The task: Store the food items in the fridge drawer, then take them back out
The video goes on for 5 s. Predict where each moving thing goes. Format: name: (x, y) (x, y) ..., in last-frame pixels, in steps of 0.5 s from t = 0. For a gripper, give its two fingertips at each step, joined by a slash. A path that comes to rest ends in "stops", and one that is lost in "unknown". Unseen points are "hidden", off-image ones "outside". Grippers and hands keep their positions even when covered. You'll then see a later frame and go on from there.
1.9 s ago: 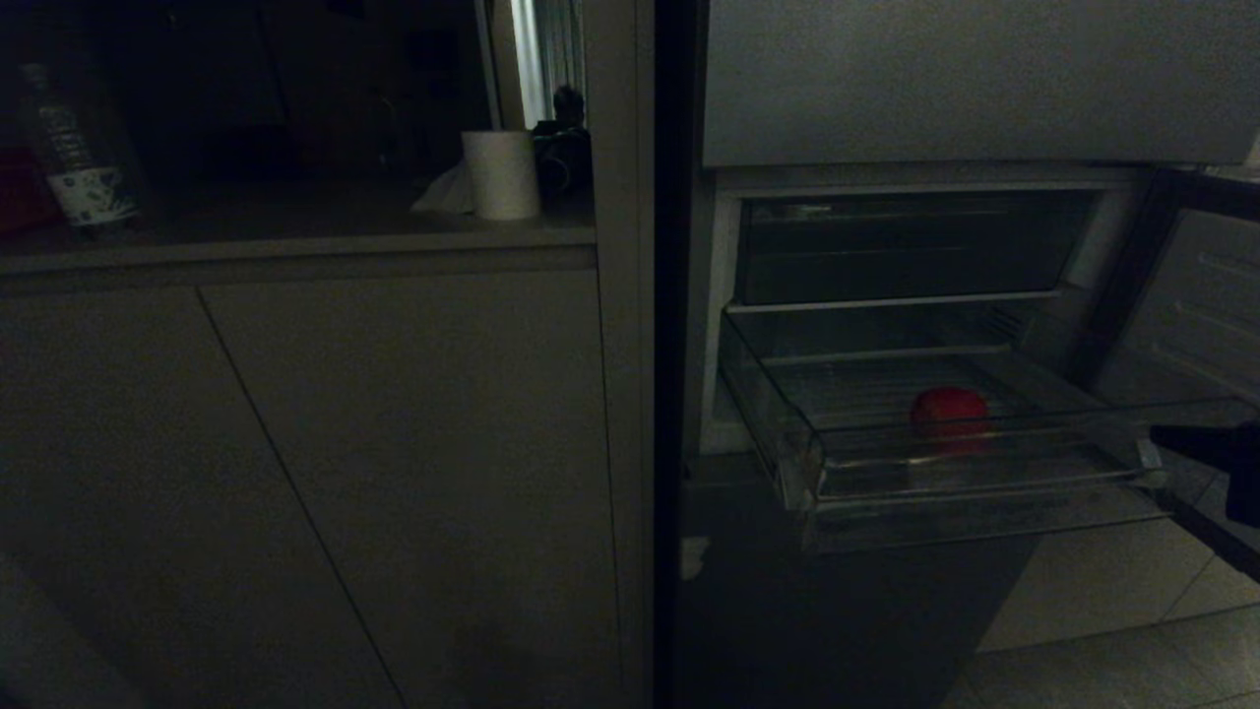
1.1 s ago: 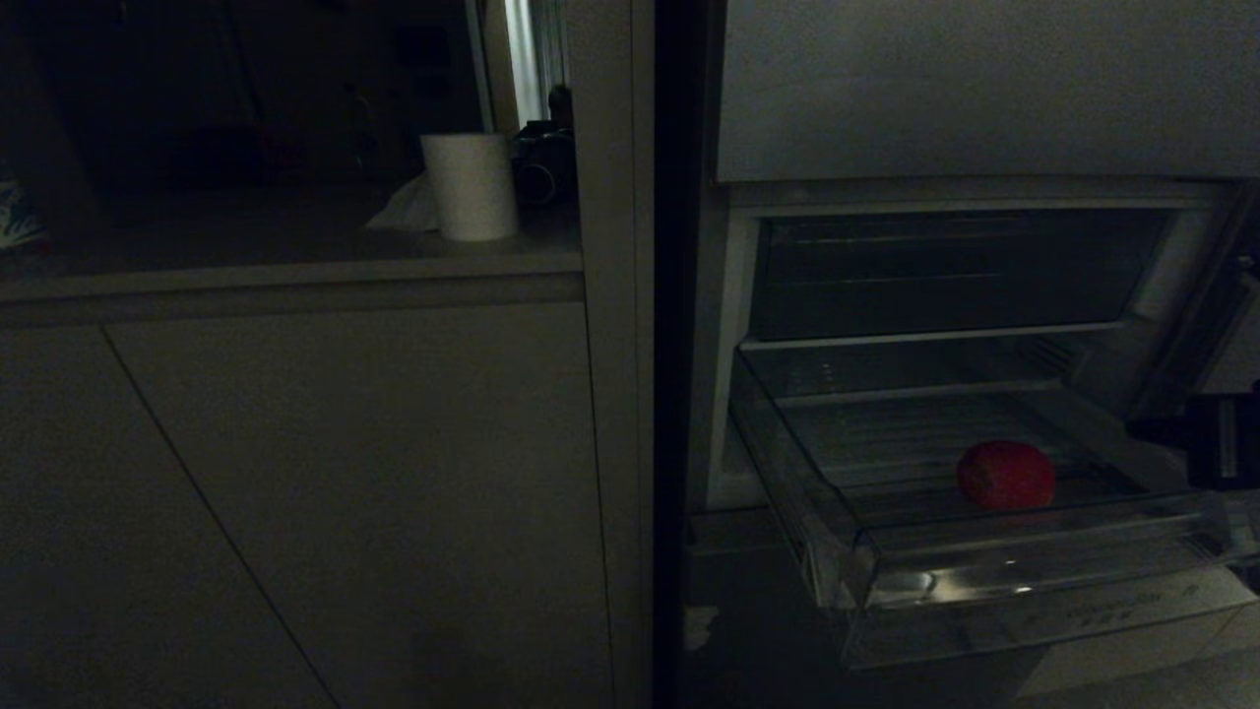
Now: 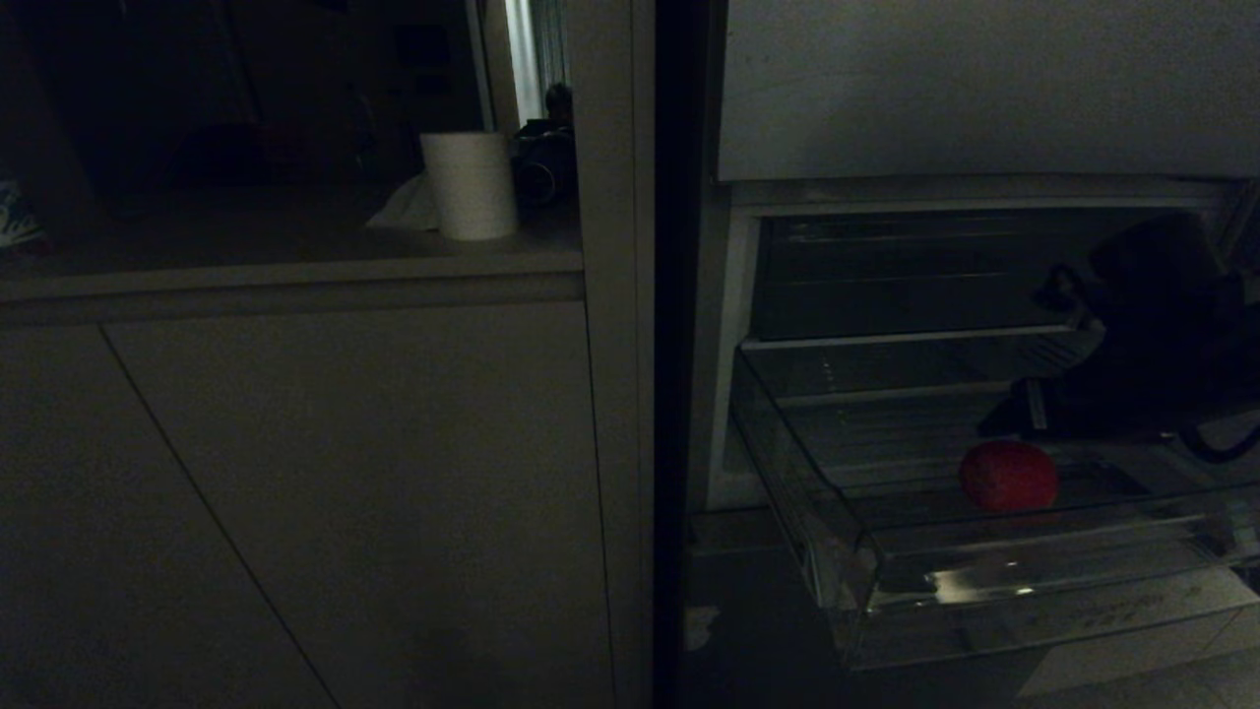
red fruit: (1010, 479) (1010, 479) (1010, 479) (1011, 479) (1013, 473) (1037, 454) hidden hidden hidden hidden hidden
black robot gripper: (976, 433)/(990, 416) (961, 450)/(1006, 429) (945, 467)/(1022, 443) (945, 480)/(1036, 462) (952, 482)/(1039, 465) (971, 458)/(1058, 444) outside outside outside outside outside

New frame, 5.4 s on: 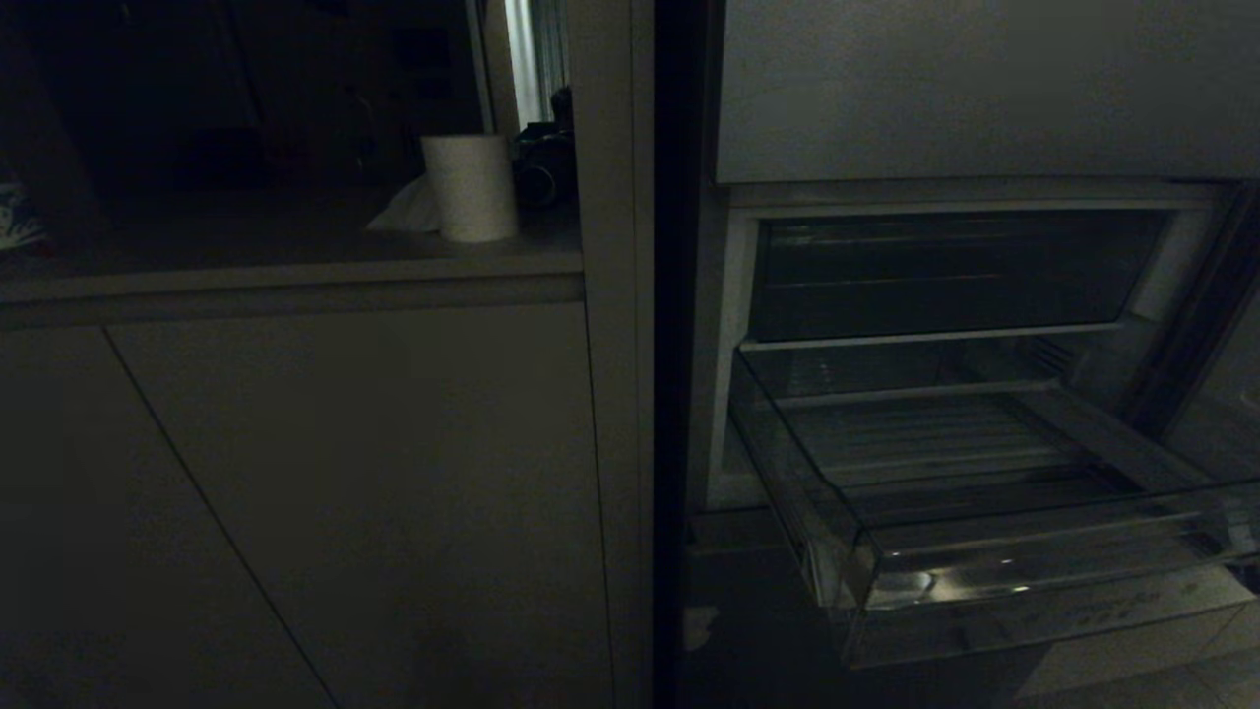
clear plastic fridge drawer: (1000, 502) (982, 501) (824, 479) (669, 470) (558, 481) (543, 483) stops
gray fridge door: (1225, 374) (1210, 371) (1131, 367) (1045, 360) (967, 350) (957, 349) stops

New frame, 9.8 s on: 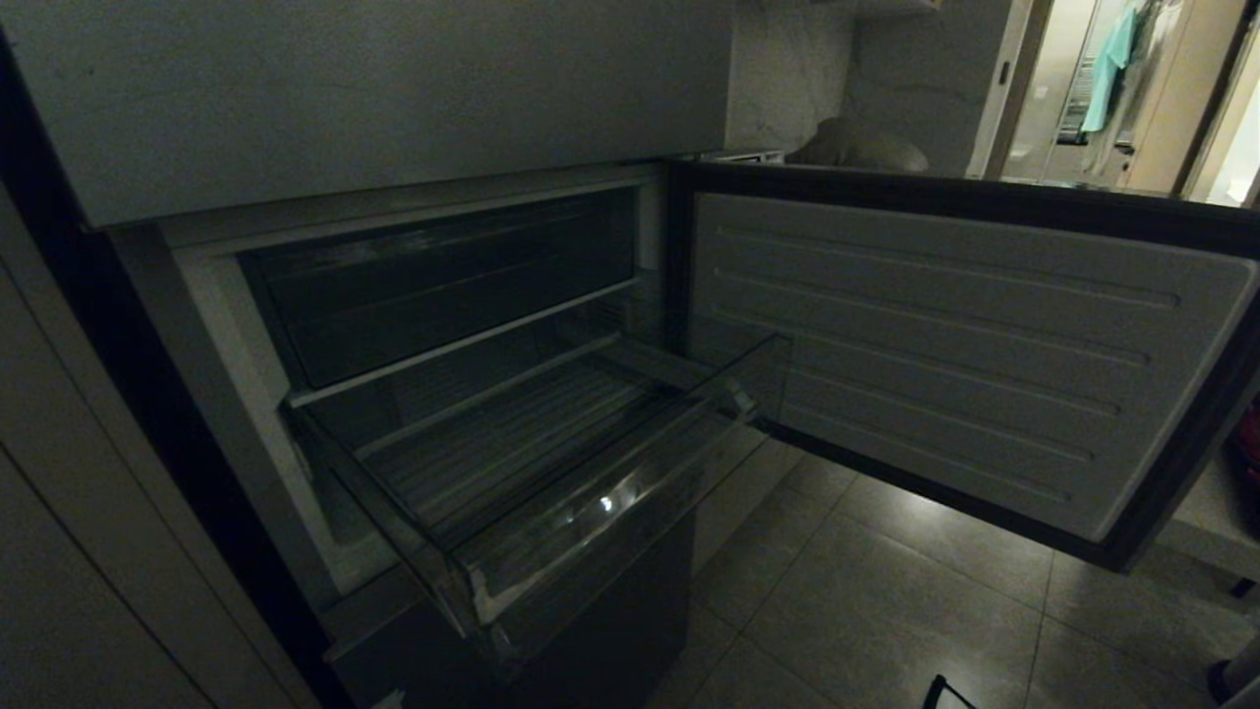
clear plastic fridge drawer: (543, 483) (613, 477) (682, 472) (768, 474) (887, 488) (951, 496) (928, 482) (898, 451) (874, 409) (864, 392) (864, 392)
gray fridge door: (957, 349) (1005, 356) (1053, 363) (1103, 371) (1158, 381) (1187, 386) stops
black robot gripper: outside outside outside outside outside outside outside (1016, 518)/(1018, 511) (984, 469)/(986, 461) (1080, 495)/(1084, 487) outside

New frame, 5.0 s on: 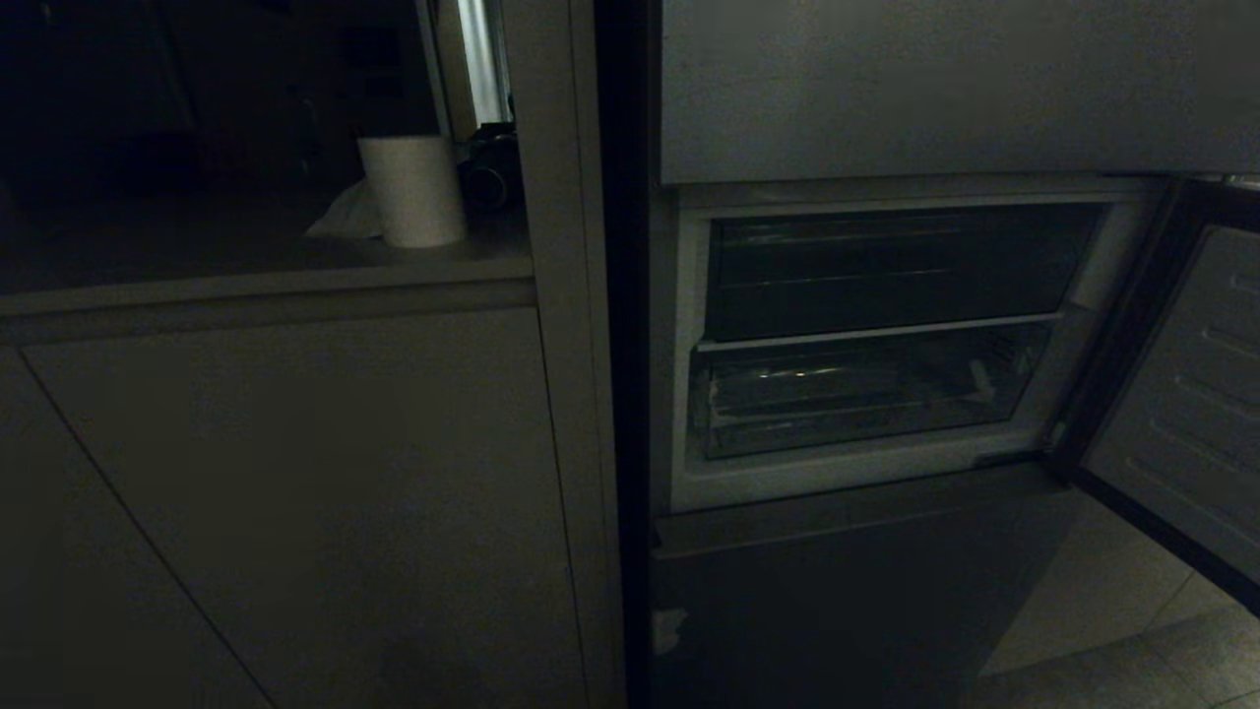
clear plastic fridge drawer: (864, 392) (864, 392) (864, 392) (859, 385) (845, 362) (826, 334) (815, 317) stops
gray fridge door: (1187, 386) (1187, 386) (1187, 386) (1180, 380) (1164, 365) (1145, 347) (1134, 335) stops

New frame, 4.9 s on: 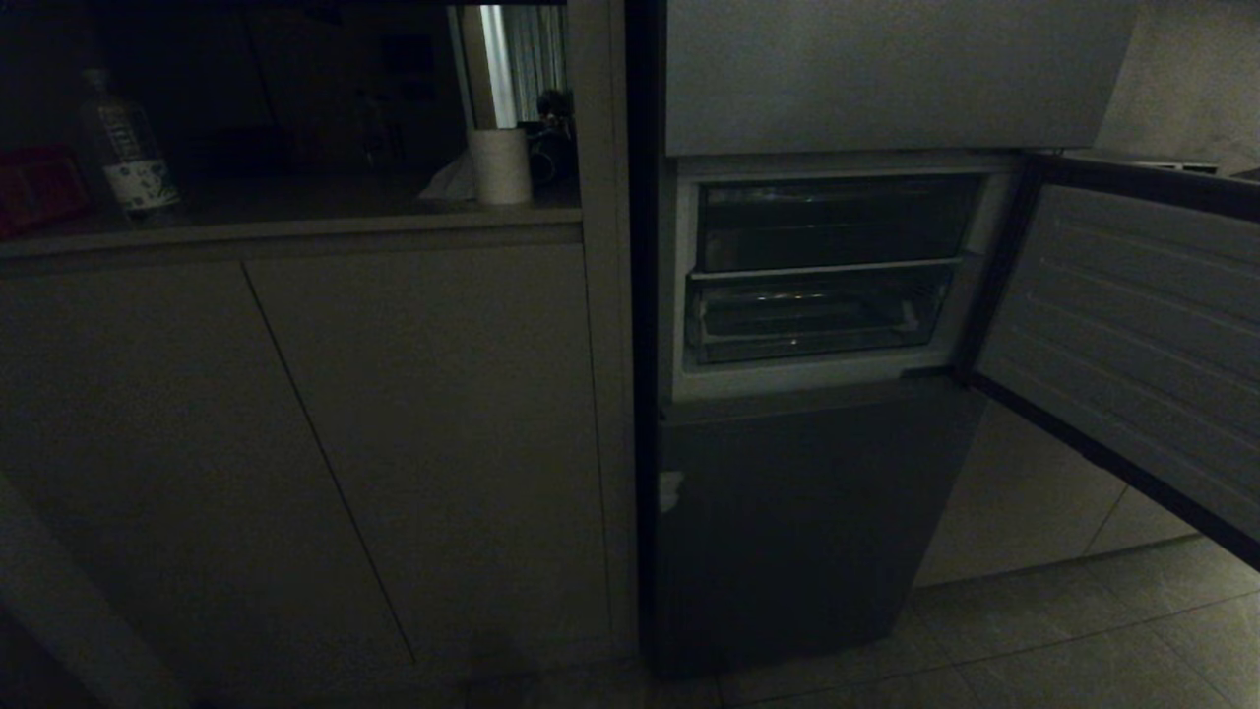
gray fridge door: (1134, 335) (1134, 335) (1134, 342) (1133, 368) (1124, 391) (1078, 384) (990, 343) (903, 301) (862, 282) stops
black robot gripper: outside outside outside outside outside outside outside (768, 244)/(776, 236) (803, 258)/(810, 249) (870, 284)/(876, 274) outside

